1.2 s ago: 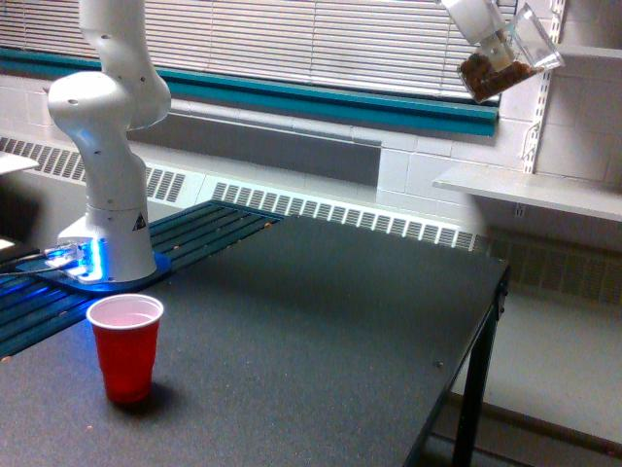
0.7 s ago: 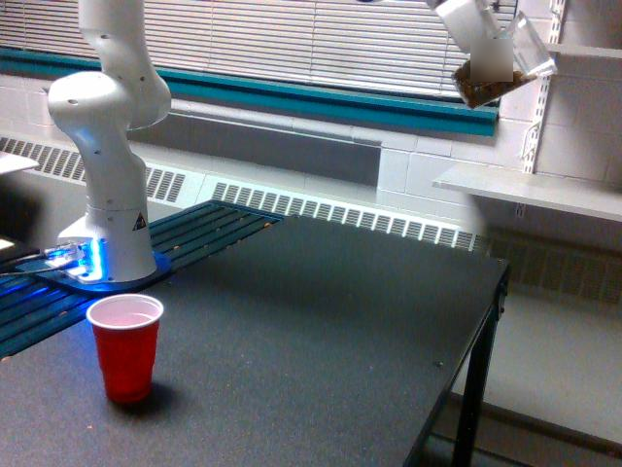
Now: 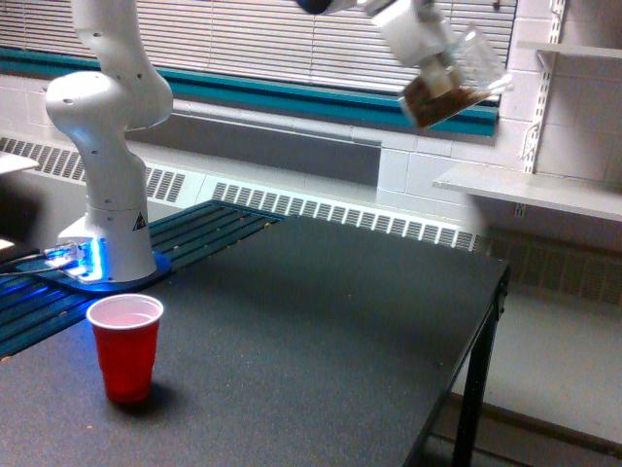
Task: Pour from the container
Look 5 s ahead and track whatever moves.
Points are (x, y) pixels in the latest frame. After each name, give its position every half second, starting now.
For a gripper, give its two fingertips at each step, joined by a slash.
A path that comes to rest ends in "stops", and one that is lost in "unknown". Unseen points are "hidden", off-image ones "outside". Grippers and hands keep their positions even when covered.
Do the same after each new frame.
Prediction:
clear plastic container: (456, 79) (364, 115) (272, 151) (202, 175) (137, 196) (82, 214) (78, 221) (80, 236) (82, 245) (84, 251) (101, 262)
brown almonds: (433, 102) (342, 137) (251, 172) (187, 193) (129, 210) (80, 225) (75, 231) (74, 243) (76, 251) (78, 258) (95, 272)
white robot gripper: (440, 93)/(457, 80) (338, 127)/(371, 117) (236, 161)/(285, 154) (163, 184)/(217, 178) (98, 204)/(154, 199) (43, 221)/(100, 217) (41, 227)/(96, 223) (45, 241)/(97, 236) (48, 248)/(98, 243) (50, 253)/(100, 248) (70, 266)/(115, 261)

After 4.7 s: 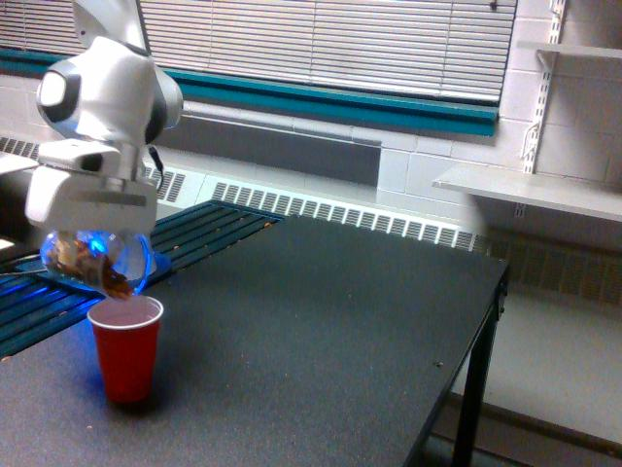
clear plastic container: (97, 260) (103, 264) (96, 263) (85, 263) (81, 260) (78, 255) (76, 250) (75, 249) (73, 247) (68, 242) (64, 240)
brown almonds: (89, 269) (98, 275) (91, 273) (79, 272) (78, 272) (80, 271) (82, 270) (83, 271) (87, 272) (107, 291) hidden
white robot gripper: (65, 263)/(111, 259) (73, 268)/(118, 263) (65, 266)/(112, 261) (52, 264)/(100, 260) (49, 259)/(94, 256) (48, 254)/(90, 252) (48, 249)/(87, 247) (48, 248)/(85, 246) (48, 246)/(84, 244) (45, 242)/(78, 240) (41, 239)/(74, 238)

